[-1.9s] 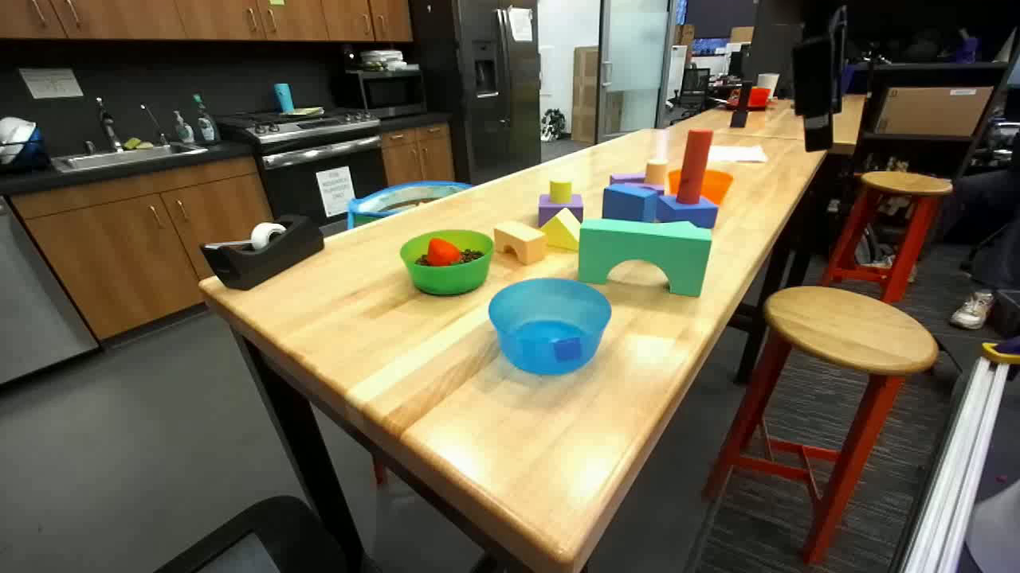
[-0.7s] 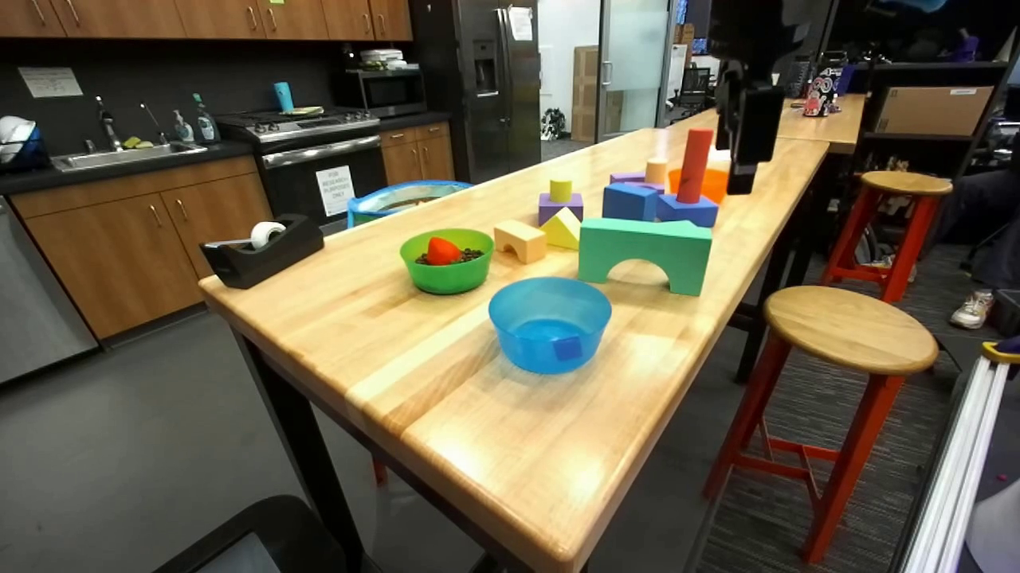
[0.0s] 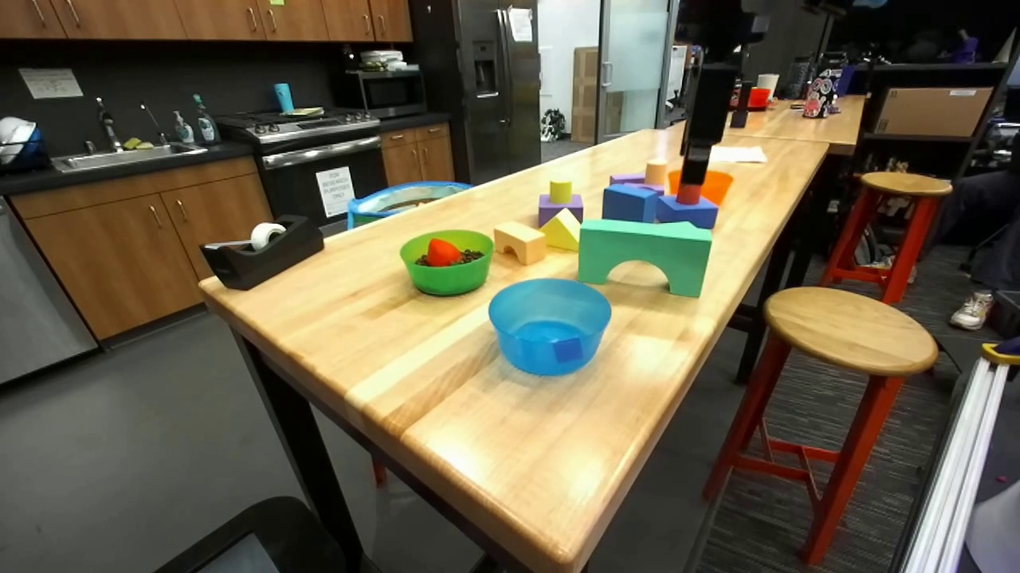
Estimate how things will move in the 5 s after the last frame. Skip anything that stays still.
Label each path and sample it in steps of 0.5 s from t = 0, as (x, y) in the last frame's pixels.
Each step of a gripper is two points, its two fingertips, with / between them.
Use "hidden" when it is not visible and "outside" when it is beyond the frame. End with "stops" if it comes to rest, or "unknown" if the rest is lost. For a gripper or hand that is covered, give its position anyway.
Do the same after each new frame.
large green arch block: (644, 256) (643, 256) (633, 256) (628, 256) (623, 256) stops
gripper: (688, 158)/(691, 185) (685, 220)/(693, 249) (670, 228)/(677, 257) (664, 227)/(671, 257) (655, 224)/(665, 256) (648, 190)/(658, 225) (653, 180)/(660, 213) (632, 202)/(650, 229) (612, 225)/(637, 249) (597, 238)/(613, 259) (593, 239)/(599, 253)

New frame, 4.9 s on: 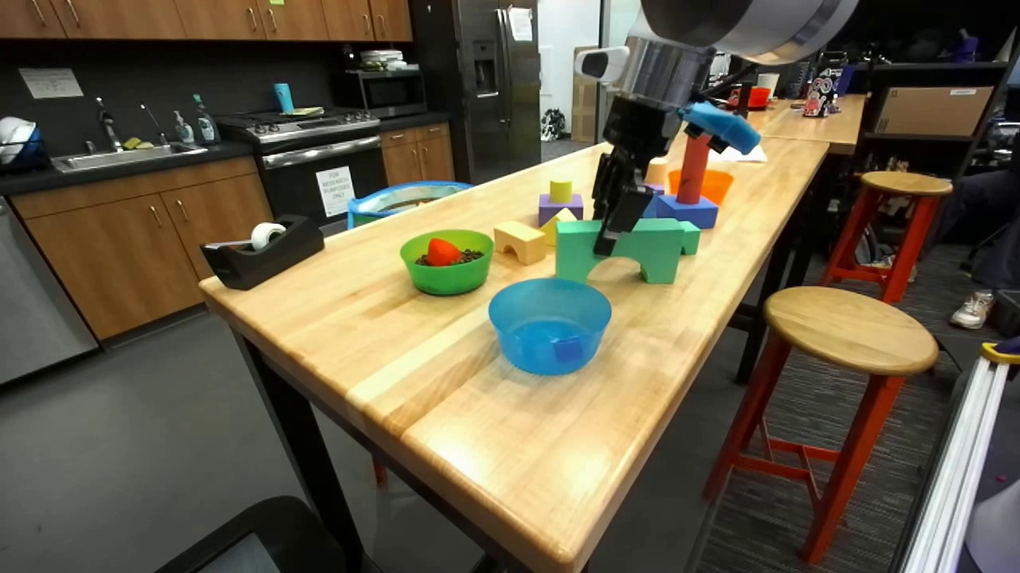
gripper: (594, 240)/(600, 254) (587, 231)/(586, 245) (605, 227)/(597, 238) (616, 221)/(598, 237) (610, 178)/(583, 199) (614, 131)/(582, 145) (638, 139)/(608, 150) (656, 160)/(630, 172) (650, 180)/(627, 194) (643, 191)/(621, 206) (639, 197)/(622, 208)

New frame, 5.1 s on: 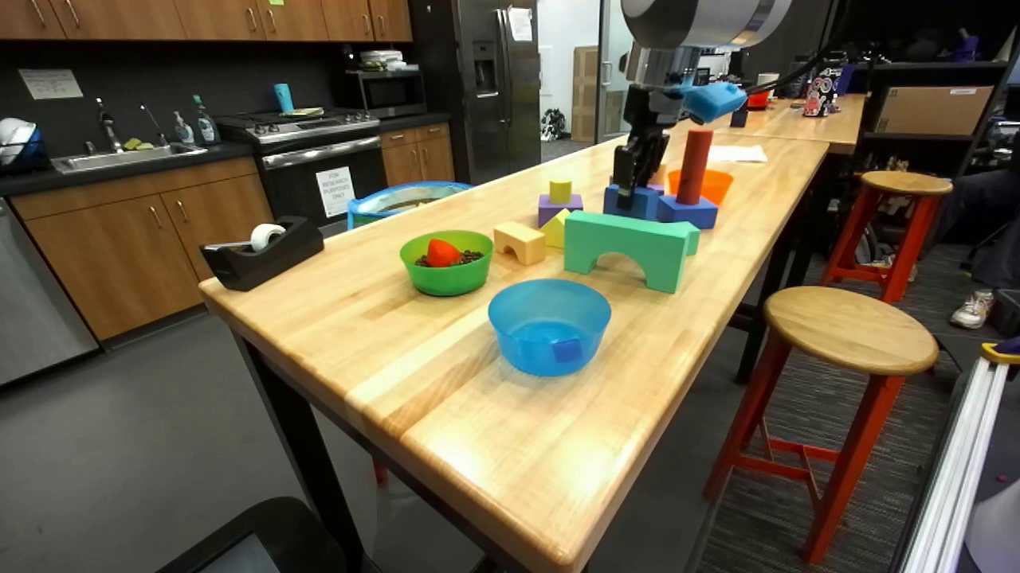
blue square block: (633, 213) (633, 213) (633, 207) (643, 180) (649, 165) (651, 168) (656, 173) (659, 177) (649, 181) (642, 187) (639, 193)
gripper: (636, 200)/(623, 209) (634, 202)/(624, 209) (634, 197)/(626, 206) (649, 163)/(643, 174) (650, 151)/(644, 164) (647, 152)/(642, 166) (656, 161)/(652, 175) (661, 163)/(657, 176) (651, 169)/(645, 178) (643, 173)/(636, 181) (639, 180)/(632, 189)

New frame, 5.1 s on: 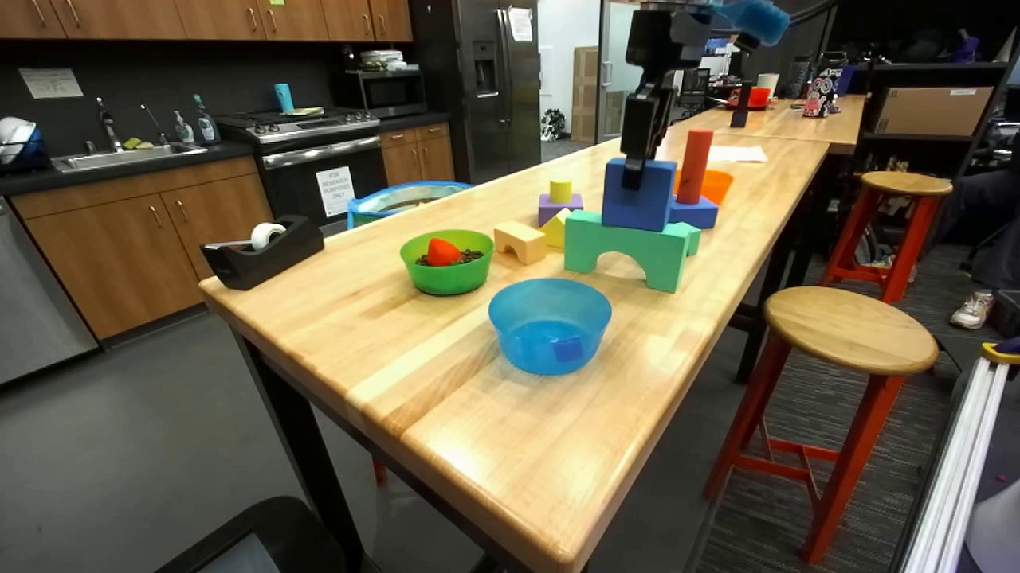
gripper: (640, 178)/(630, 189) (643, 165)/(630, 182) (680, 159)/(698, 171) (721, 139)/(758, 161) (728, 140)/(790, 160) (723, 161)/(792, 174) (715, 157)/(781, 171) (679, 156)/(739, 175) (664, 167)/(720, 185) (669, 174)/(721, 189) (672, 199)/(723, 213)

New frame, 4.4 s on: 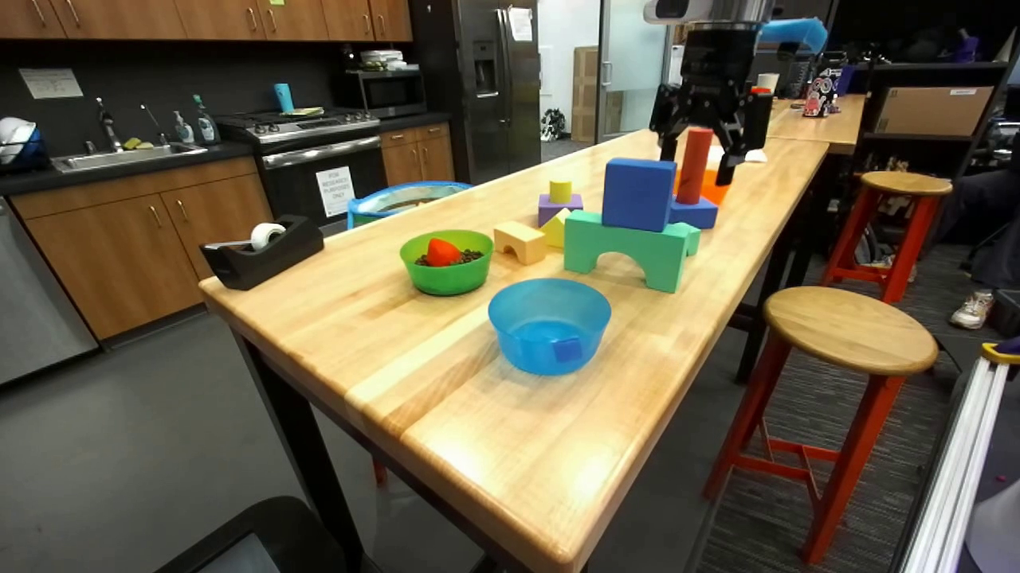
small green arch block: (669, 237) (669, 237) (669, 237) (669, 237) (667, 237) (660, 237) hidden hidden (633, 161) (617, 137) (617, 97)
gripper: (667, 170)/(720, 186) (674, 196)/(725, 209) (670, 203)/(720, 218) (665, 213)/(712, 228) (654, 225)/(694, 242) (652, 228)/(679, 240) (655, 233)/(672, 241) (656, 207)/(670, 215) (636, 158)/(649, 168) (619, 130)/(629, 145) (622, 92)/(629, 110)

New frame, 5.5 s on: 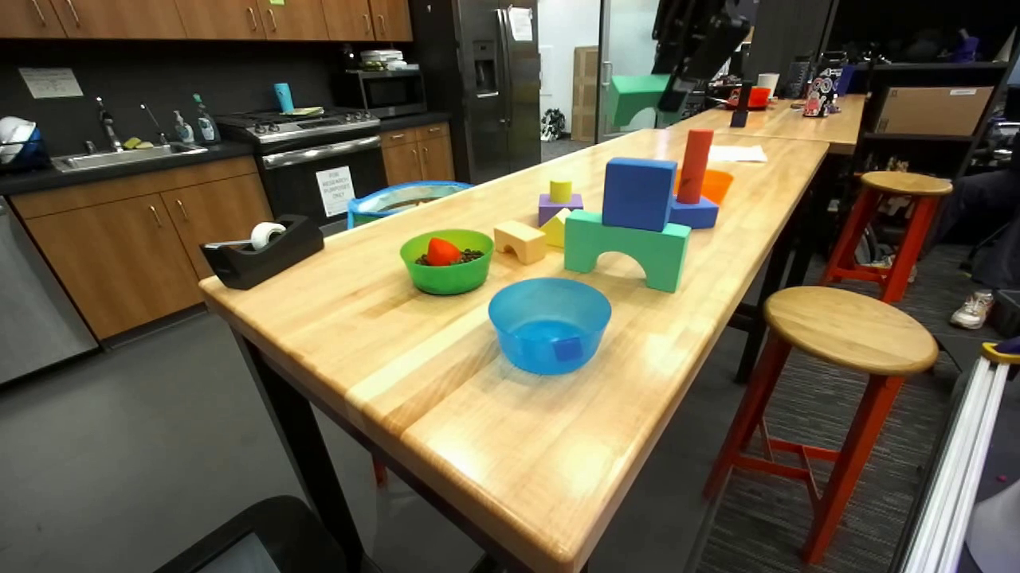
small green arch block: (647, 100) (692, 91) (682, 88) (669, 88) (665, 127) (662, 142) (660, 140) (675, 152) (684, 146) (677, 130) (668, 113)
gripper: (653, 93)/(664, 110) (700, 86)/(718, 100) (678, 95)/(695, 104) (678, 95)/(687, 101) (679, 144)/(684, 151) (672, 147)/(674, 154) (672, 144)/(672, 152) (691, 154)/(690, 163) (700, 147)/(700, 156) (695, 127)/(695, 136) (684, 114)/(684, 122)

